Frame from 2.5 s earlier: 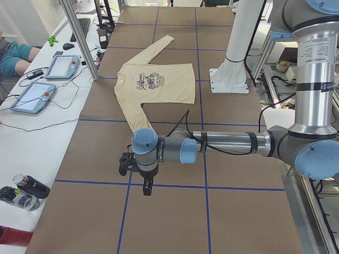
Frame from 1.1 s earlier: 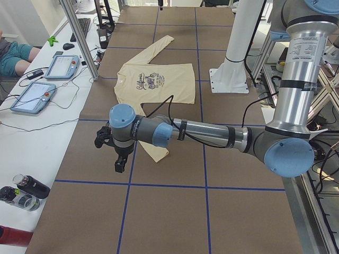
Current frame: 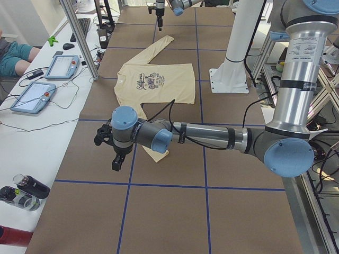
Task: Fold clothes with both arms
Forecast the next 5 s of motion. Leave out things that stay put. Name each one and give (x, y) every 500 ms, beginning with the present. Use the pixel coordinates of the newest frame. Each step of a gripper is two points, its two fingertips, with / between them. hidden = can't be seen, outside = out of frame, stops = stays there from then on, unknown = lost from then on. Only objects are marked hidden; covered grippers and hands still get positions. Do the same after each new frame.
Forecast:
robot's right gripper: (161, 31)/(159, 28) (165, 36)/(164, 32) (168, 39)/(166, 34) (169, 39)/(167, 34) (169, 39)/(168, 34) (170, 39)/(168, 35) (169, 39)/(168, 37) (169, 39)/(169, 38) (168, 38)/(168, 38) (160, 38)/(160, 38) (146, 44)/(146, 44)

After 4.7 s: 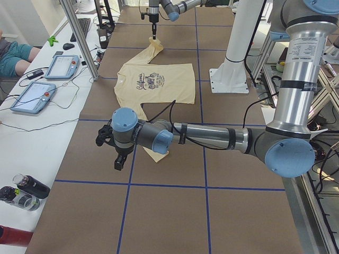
robot's left gripper: (121, 167)/(129, 150) (121, 167)/(129, 150) (121, 167)/(129, 150) (121, 169)/(129, 151) (123, 171)/(130, 154) (123, 173)/(130, 156) (123, 175)/(130, 157) (122, 174)/(129, 157) (122, 170)/(127, 152) (138, 160)/(139, 144) (152, 150)/(150, 136)
robot's right gripper: (155, 39)/(155, 39) (142, 47)/(142, 47) (133, 50)/(133, 50) (125, 52)/(125, 52) (124, 63)/(124, 63) (127, 71)/(127, 71) (129, 76)/(129, 75) (129, 78)/(129, 72) (131, 72)/(131, 67) (138, 59)/(139, 54) (146, 48)/(147, 42)

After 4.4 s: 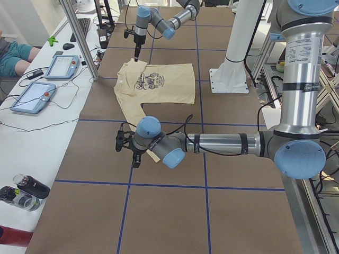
cream long-sleeve printed shirt: (150, 92) (150, 92) (150, 92) (150, 92) (150, 92) (150, 91) (150, 91) (150, 90) (150, 89) (150, 87) (151, 84)
robot's left gripper: (134, 163)/(136, 146) (149, 151)/(147, 136) (160, 155)/(156, 142) (162, 161)/(158, 148) (162, 162)/(159, 150) (162, 161)/(160, 151) (161, 156)/(160, 152) (164, 146)/(164, 146) (150, 132)/(149, 132) (134, 98)/(134, 97) (135, 58)/(135, 57)
robot's right gripper: (136, 62)/(138, 56) (145, 50)/(146, 44) (148, 43)/(149, 37) (148, 42)/(149, 37) (149, 42)/(149, 37) (149, 42)/(149, 37) (149, 41)/(150, 36) (150, 41)/(151, 36) (150, 37)/(151, 33) (152, 34)/(154, 29) (153, 34)/(155, 29)

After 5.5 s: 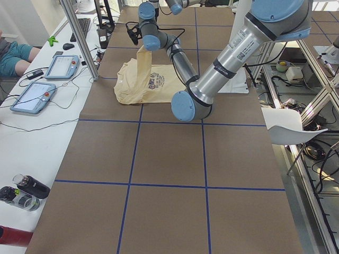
robot's left gripper: (147, 45)/(147, 45) (142, 47)/(142, 47) (145, 55)/(145, 55) (151, 63)/(149, 60) (155, 66)/(149, 56) (160, 70)/(154, 60) (170, 77)/(165, 65) (175, 74)/(170, 62) stops
robot's right gripper: (154, 34)/(155, 29) (154, 33)/(156, 29) (154, 34)/(156, 29) (154, 34)/(156, 29) (154, 34)/(156, 29) (158, 38)/(160, 34) (169, 51)/(170, 47) (182, 63)/(183, 58) (186, 67)/(187, 61) stops

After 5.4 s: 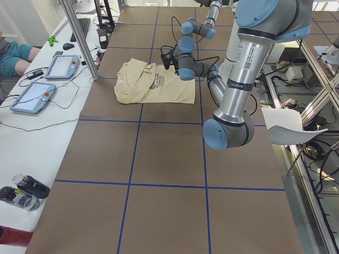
robot's left gripper: (175, 73)/(170, 60) (175, 72)/(171, 60) (175, 73)/(171, 60) (178, 78)/(173, 65) (192, 92)/(186, 82) (198, 98)/(192, 89) (197, 103)/(192, 94) (195, 104)/(191, 96) stops
robot's right gripper: (189, 69)/(189, 64) (190, 68)/(190, 65) (190, 65)/(190, 65) (190, 63)/(190, 63) stops

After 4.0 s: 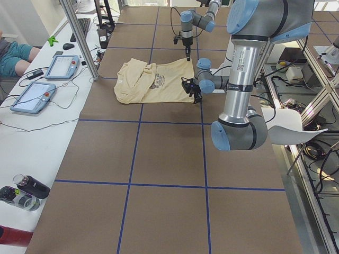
cream long-sleeve printed shirt: (154, 82) (154, 82) (154, 82) (155, 81) (157, 80) (158, 79) (156, 79) (154, 78) (151, 78) (148, 78) (145, 78)
robot's left gripper: (194, 103)/(190, 97) (194, 103)/(190, 97) (194, 102)/(190, 97) (192, 99)/(192, 99) (190, 95)/(190, 95) (197, 91)/(197, 90) (202, 86)/(202, 86) (191, 78)/(191, 77) (169, 72)/(169, 72) (150, 74)/(149, 74) (137, 79)/(137, 79)
robot's right gripper: (189, 61)/(189, 61) (189, 61)/(189, 61) (189, 61)/(189, 61) (188, 60)/(188, 60) (189, 58)/(189, 58) (196, 56)/(196, 56) (199, 55)/(199, 55) (187, 52)/(187, 51) (171, 47)/(171, 47) (156, 38)/(157, 38) (145, 43)/(145, 43)

